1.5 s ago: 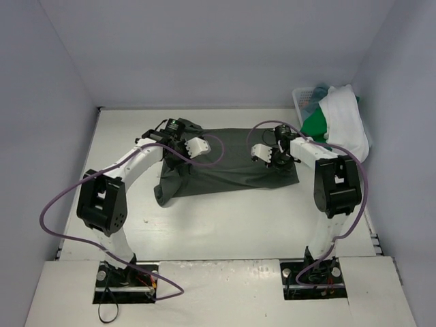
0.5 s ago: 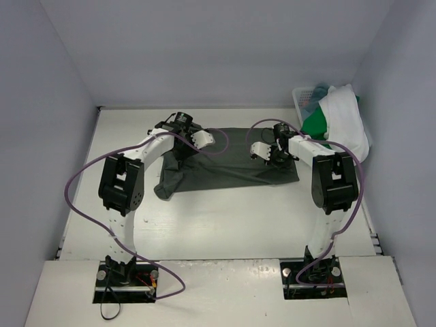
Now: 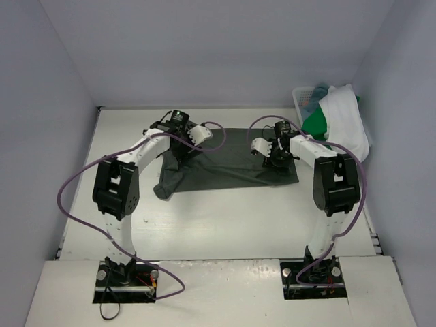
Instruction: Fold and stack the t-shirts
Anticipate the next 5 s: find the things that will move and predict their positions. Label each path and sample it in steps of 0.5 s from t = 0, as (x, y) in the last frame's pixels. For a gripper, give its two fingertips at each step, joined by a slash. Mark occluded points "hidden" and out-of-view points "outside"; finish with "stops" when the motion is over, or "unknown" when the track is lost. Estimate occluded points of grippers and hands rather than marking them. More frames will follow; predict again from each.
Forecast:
dark grey t-shirt: (224, 159) (224, 159) (224, 159) (224, 159) (224, 159) (224, 159) (224, 158) (227, 156) (228, 154) stops
robot's left gripper: (179, 150)/(186, 162) (167, 132)/(178, 146) (165, 161)/(175, 174) (171, 167)/(180, 179) (171, 169)/(180, 181) (171, 170)/(181, 181) (175, 173)/(184, 185) (176, 177)/(184, 188) (175, 175)/(183, 184) (174, 170)/(180, 177) (173, 161)/(179, 167)
robot's right gripper: (281, 170)/(284, 157) (279, 156)/(288, 140) (279, 167)/(284, 157) (276, 180)/(282, 168) (279, 176)/(283, 168) (284, 172)/(285, 170) (286, 163)/(286, 163) (290, 158)/(290, 158) (291, 157)/(294, 153) (291, 157)/(292, 156) (292, 157)/(292, 157)

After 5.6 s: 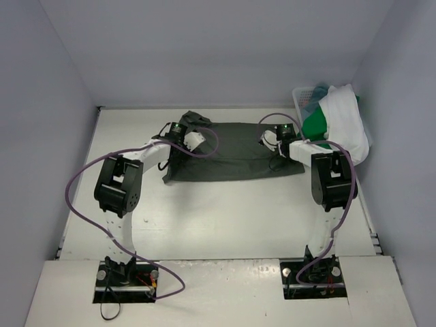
dark grey t-shirt: (230, 150) (226, 153) (223, 157) (222, 159) stops
robot's left gripper: (173, 157)/(178, 164) (171, 161)/(176, 168) (146, 171)/(152, 177) (144, 171)/(150, 177) (140, 144)/(147, 150) (143, 140)/(150, 146) (146, 141)/(153, 146) (146, 141)/(154, 146) (153, 137)/(160, 142) (163, 130)/(170, 136) (181, 133)/(187, 138)
robot's right gripper: (291, 158)/(292, 158) (279, 166)/(280, 165) (282, 167)/(284, 163) (282, 173)/(287, 164) (284, 159)/(290, 149) (290, 147)/(297, 138) (276, 144)/(282, 137) (283, 140)/(289, 133) (282, 141)/(288, 134) (282, 141)/(287, 136) (283, 144)/(284, 143)

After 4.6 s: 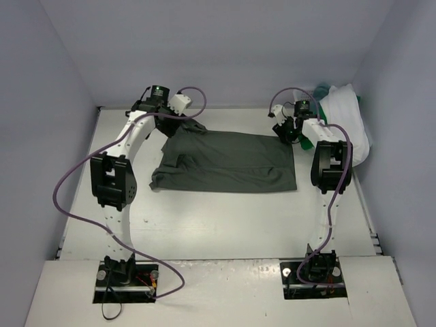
robot's left gripper: (167, 130)/(174, 135) (181, 132)/(187, 138) (183, 129)/(189, 135) (187, 129)/(194, 135) (187, 123)/(194, 130) (190, 119)/(196, 125) (192, 125)/(199, 132) (195, 130)/(197, 132) (193, 129)/(195, 130) (191, 129)/(191, 129) (187, 121)/(187, 121)
robot's right gripper: (282, 142)/(287, 137) (284, 144)/(284, 144) (284, 144)/(284, 144) (284, 148)/(284, 148) (283, 149)/(283, 149) (282, 149)/(282, 149) (282, 150)/(282, 150) (282, 150)/(282, 150) (281, 150)/(281, 150) (281, 150)/(281, 150) (278, 153)/(278, 153)

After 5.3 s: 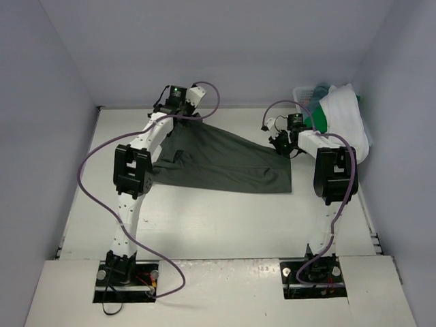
dark grey t-shirt: (217, 159) (217, 160) (219, 160) (219, 161) (218, 165) (217, 169) (217, 172) stops
robot's left gripper: (186, 117)/(186, 117) (186, 123)/(186, 123) (186, 126)/(186, 126) (184, 131)/(184, 131) (181, 141)/(181, 141) (177, 150)/(177, 150) (178, 167)/(178, 167) (175, 175)/(175, 175) (172, 185)/(174, 188) (171, 163)/(173, 165) (172, 154)/(173, 156)
robot's right gripper: (277, 154)/(277, 154) (283, 152)/(283, 152) (287, 141)/(287, 141) (284, 143)/(284, 143) (281, 146)/(281, 146) (282, 160)/(282, 160) (286, 165)/(286, 165) (283, 190)/(285, 185) (280, 184)/(283, 179) (275, 171)/(275, 171) (270, 179)/(270, 179)

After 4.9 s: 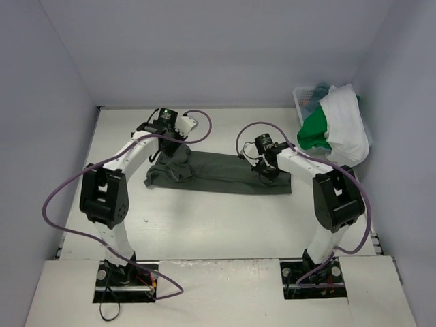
dark grey t-shirt: (215, 172) (215, 172) (215, 172) (215, 172) (213, 173) (208, 175) stops
robot's left gripper: (171, 152)/(173, 153) (169, 147)/(174, 152) (171, 149)/(177, 153) (175, 154)/(175, 154) (169, 154)/(169, 154) (160, 157)/(160, 157) (153, 154)/(164, 162) (166, 152)/(176, 158) (172, 165)/(173, 165) (169, 163)/(169, 163) (157, 172)/(157, 172)
robot's right gripper: (271, 179)/(271, 179) (271, 182)/(271, 182) (270, 183)/(270, 183) (271, 184)/(271, 184) (270, 185)/(270, 185) (268, 186)/(268, 186) (267, 186)/(267, 186) (266, 186)/(266, 186) (266, 185)/(266, 185) (266, 183)/(266, 183) (265, 179)/(265, 179)

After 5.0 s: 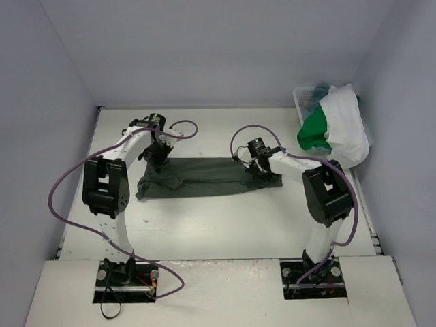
dark grey t-shirt: (206, 177) (205, 178) (205, 178) (210, 177) (216, 177) (221, 176) (220, 173) (219, 169) stops
robot's left gripper: (158, 171)/(158, 171) (147, 183)/(147, 183) (144, 181)/(150, 185) (151, 177)/(157, 181) (155, 178)/(160, 182) (157, 176)/(163, 180) (158, 168)/(163, 172) (163, 153)/(168, 157) (154, 140)/(164, 146) (149, 129)/(161, 135) (160, 146)/(170, 150)
robot's right gripper: (265, 179)/(265, 179) (264, 179)/(264, 179) (264, 179)/(264, 179) (275, 182)/(276, 180) (282, 182)/(285, 177) (295, 187)/(298, 181) (296, 192)/(297, 191) (289, 198)/(291, 192) (278, 180)/(286, 166) (278, 178)/(284, 168) (266, 175)/(266, 175)

